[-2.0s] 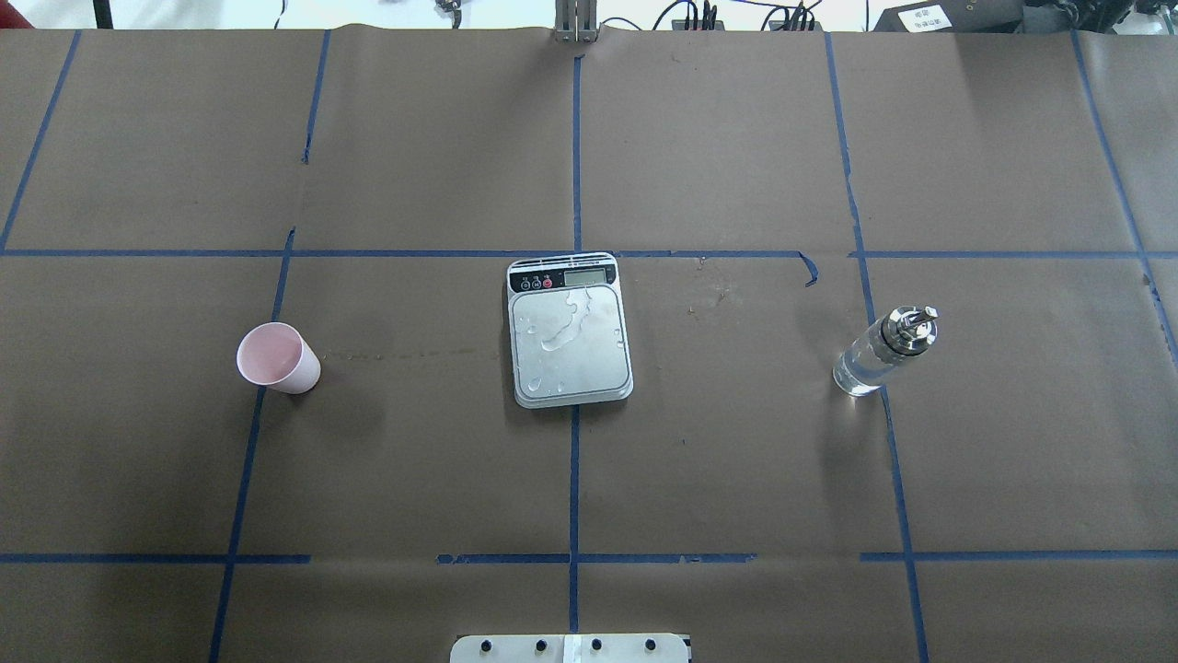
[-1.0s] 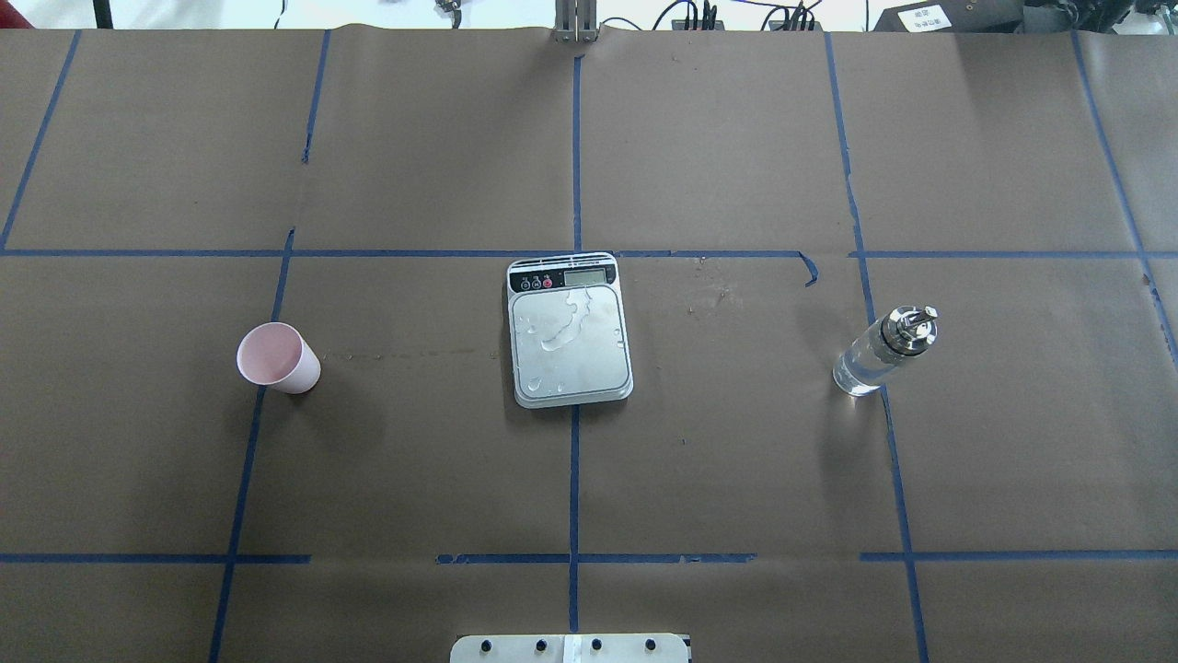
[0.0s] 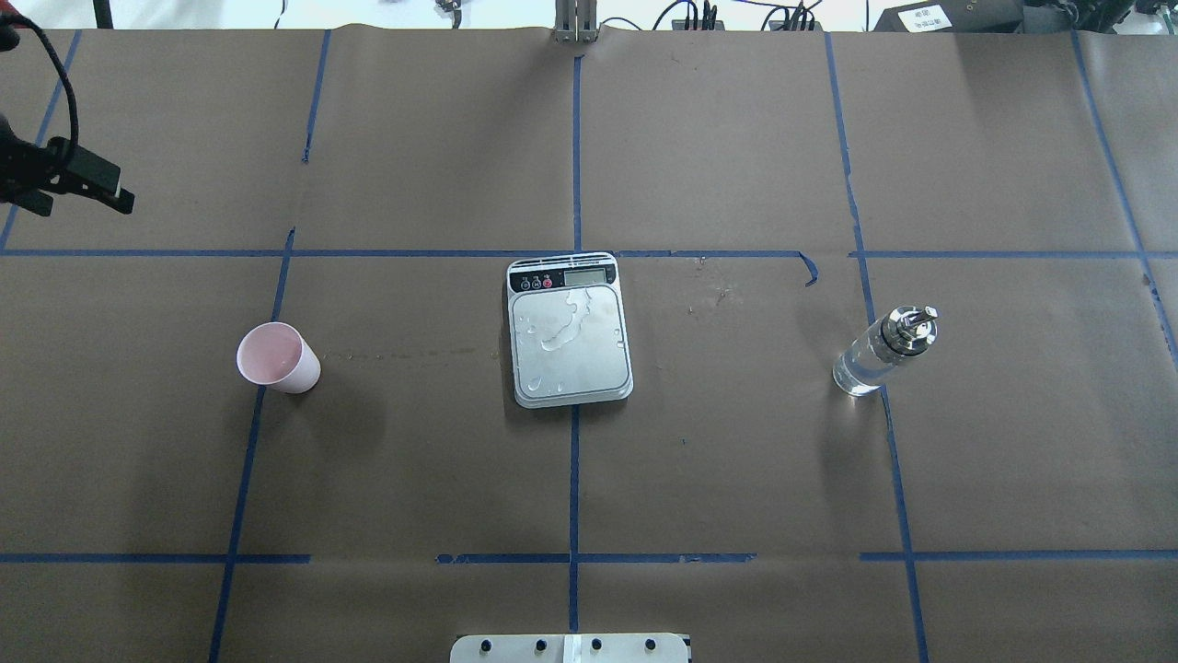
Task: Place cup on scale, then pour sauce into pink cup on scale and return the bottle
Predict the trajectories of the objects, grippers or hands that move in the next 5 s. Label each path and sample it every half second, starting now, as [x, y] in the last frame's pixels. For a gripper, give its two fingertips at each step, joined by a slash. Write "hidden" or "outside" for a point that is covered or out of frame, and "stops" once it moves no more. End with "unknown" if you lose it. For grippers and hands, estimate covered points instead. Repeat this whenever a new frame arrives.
pink cup: [280, 357] [280, 357] [280, 357] [280, 357] [280, 357] [280, 357] [330, 339] [431, 302] [526, 288] [572, 311] [573, 319]
robot's left gripper: [54, 203]/[129, 203] [104, 301]/[173, 291] [159, 334]/[229, 321] [195, 347]/[264, 336] [208, 357]/[274, 348] [244, 360]/[285, 355] [265, 345]/[267, 345] [347, 292]/[350, 291] [508, 306]/[511, 305] [549, 326]/[551, 325] [546, 330]/[548, 329]

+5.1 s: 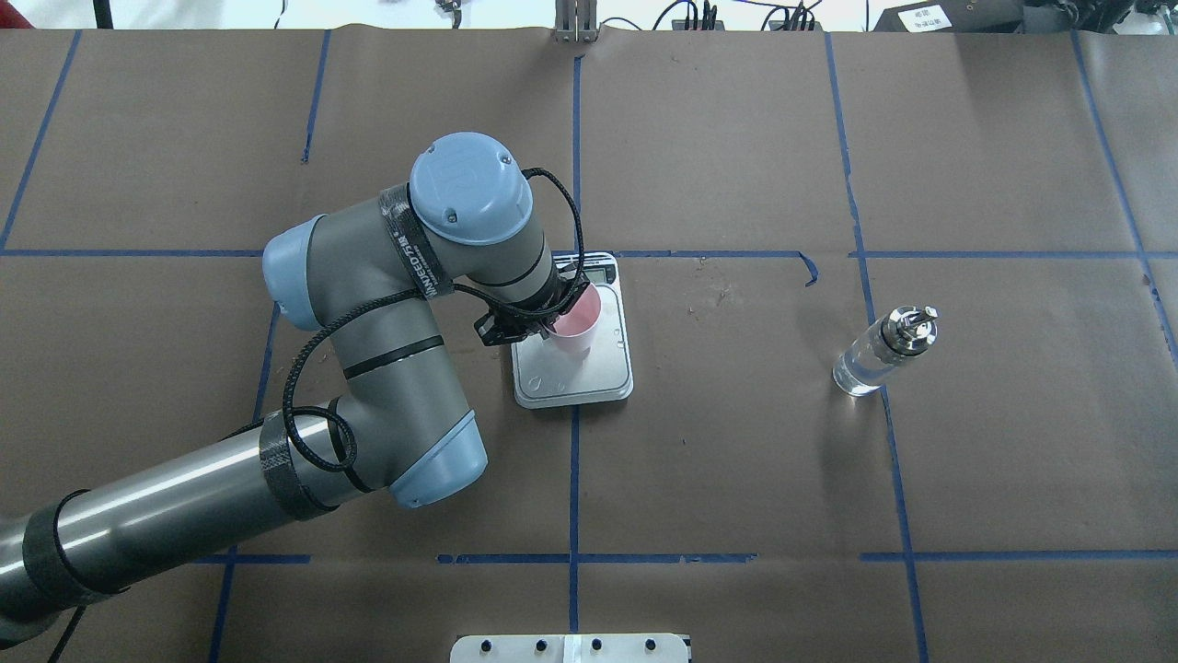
robot's left gripper: [545, 330]/[547, 329] [539, 332]/[543, 330] [519, 332]/[568, 304] [474, 295]/[550, 255] [367, 212]/[448, 171] [203, 152]/[291, 129] [68, 107]/[161, 107] [43, 99]/[137, 103] stops
robot's right gripper: outside outside outside outside [1167, 205]/outside [1026, 276]/[1113, 304] [935, 353]/[1028, 369] [931, 380]/[1022, 385] [907, 375]/[985, 376] [879, 375]/[953, 375] [853, 373]/[926, 373]

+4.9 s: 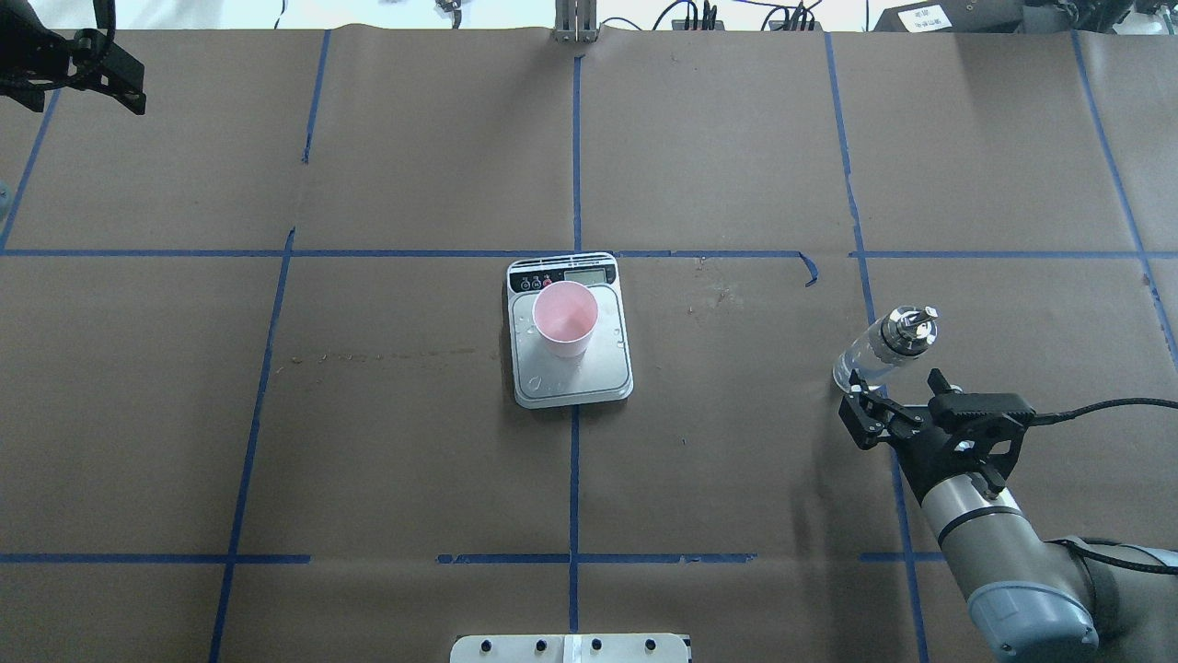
clear bottle with metal spout: [883, 352] [883, 352] [885, 346] [885, 346] [886, 342] [881, 323] [851, 285] [788, 260] [740, 239] [726, 236] [723, 244]
robot's left gripper: [44, 101]/[137, 105] [45, 104]/[138, 107] [47, 103]/[140, 105] [47, 102]/[140, 104] [51, 105]/[143, 106] [55, 107]/[147, 107] [52, 111]/[144, 111] [34, 108]/[125, 113] outside/[34, 113] outside outside
robot's right gripper: [856, 373]/[928, 373] [855, 373]/[927, 372] [848, 360]/[919, 360] [846, 348]/[917, 349] [837, 335]/[904, 337] [839, 313]/[887, 315] [796, 282]/[849, 276] [746, 261]/[800, 241] [720, 232]/[762, 198] [726, 229]/[759, 193] [723, 241]/[748, 207]

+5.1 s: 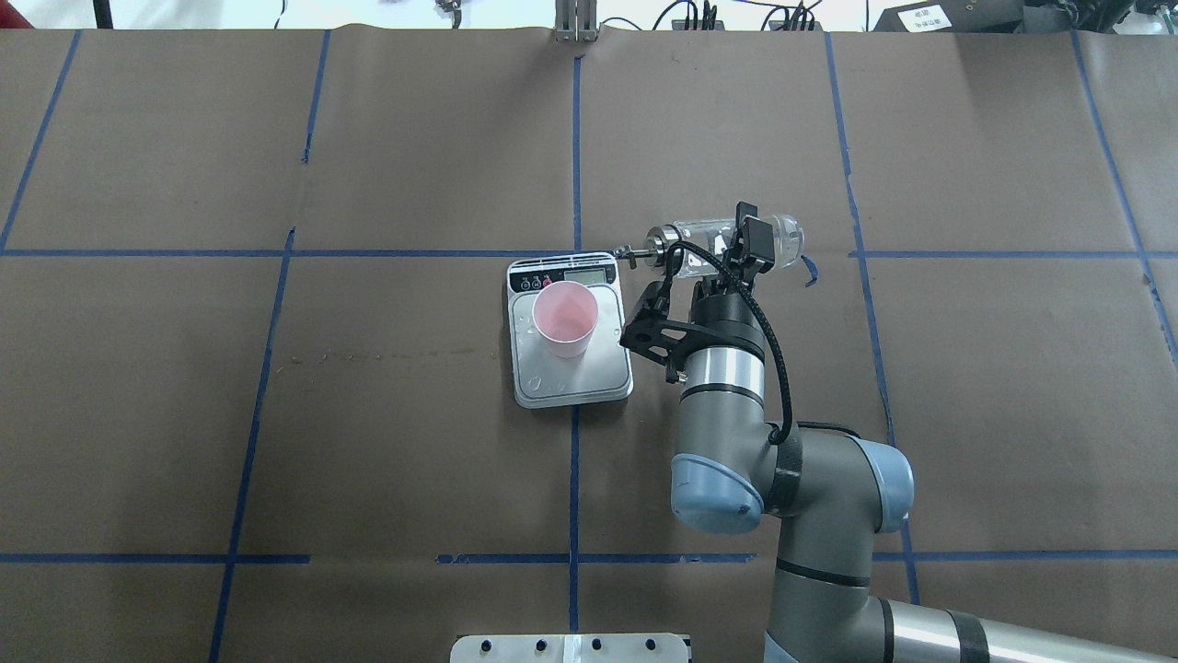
clear bottle with metal spout: [720, 245] [710, 245] [696, 245] [694, 245] [694, 242] [687, 248] [693, 259] [687, 268] [734, 259] [842, 249] [901, 267]
robot's right gripper: [720, 241]/[745, 208] [715, 239]/[730, 205] [707, 236]/[712, 204] [709, 234]/[704, 204] [713, 228]/[701, 198] [703, 237]/[697, 205] [702, 251]/[707, 219] [685, 262]/[709, 230] [695, 260]/[741, 238] [801, 252]/[855, 242] [859, 261]/[908, 269]

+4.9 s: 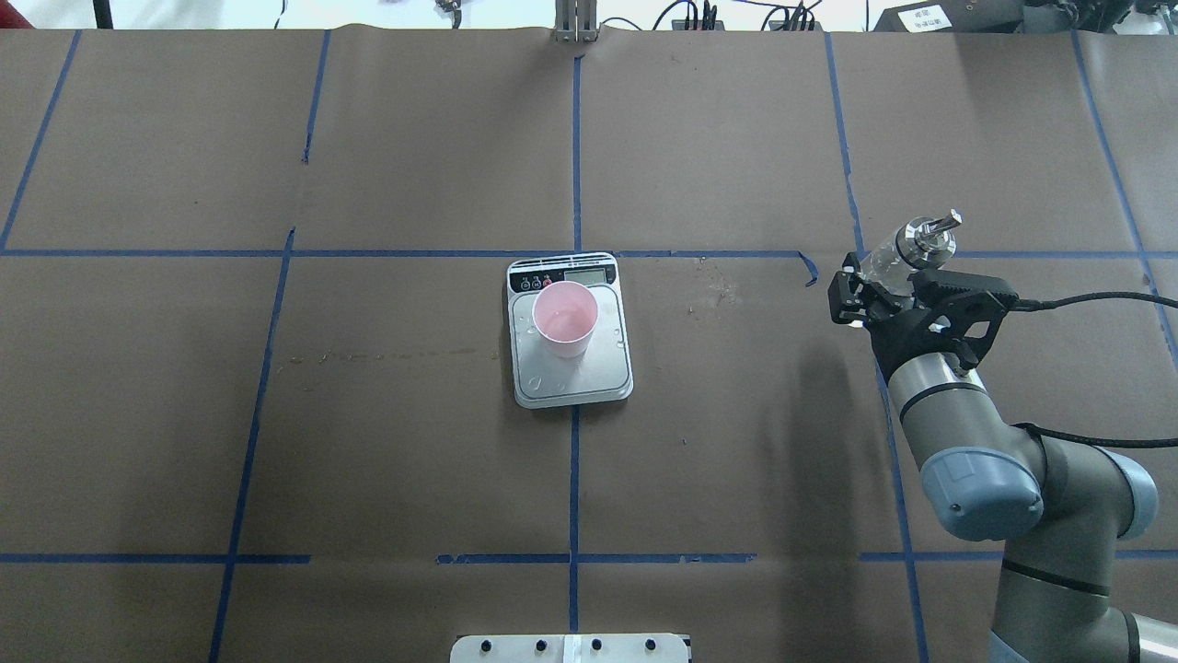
clear bottle with metal spout: [898, 265] [921, 280] [921, 292] [915, 301] [909, 310] [911, 312] [912, 315] stops
robot's right gripper: [853, 260]/[902, 266] [879, 271]/[927, 280] [879, 280]/[926, 289] [873, 294]/[921, 301] [867, 300]/[914, 307] [861, 301]/[920, 310] [853, 305]/[921, 315] [886, 327]/[956, 337] [881, 345]/[955, 355] [880, 410]/[963, 418] [927, 382]/[1020, 386]

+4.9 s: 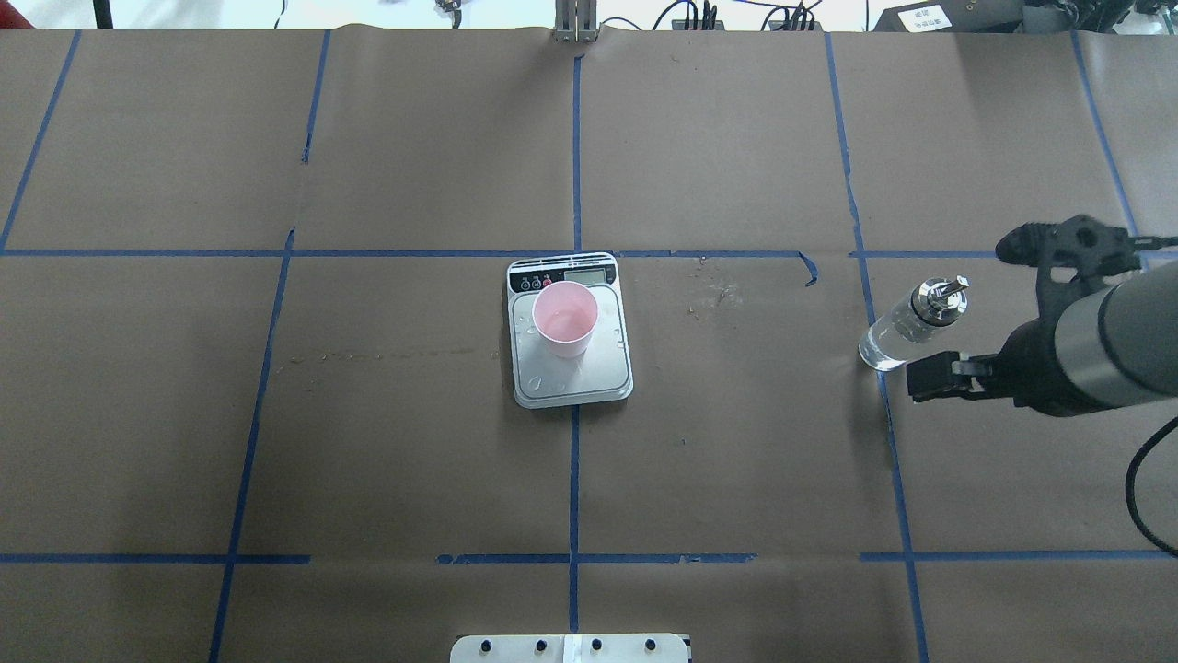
robot's right gripper: [917, 395]/[1010, 399] [1063, 263]/[1149, 257] outside outside outside outside outside outside stops

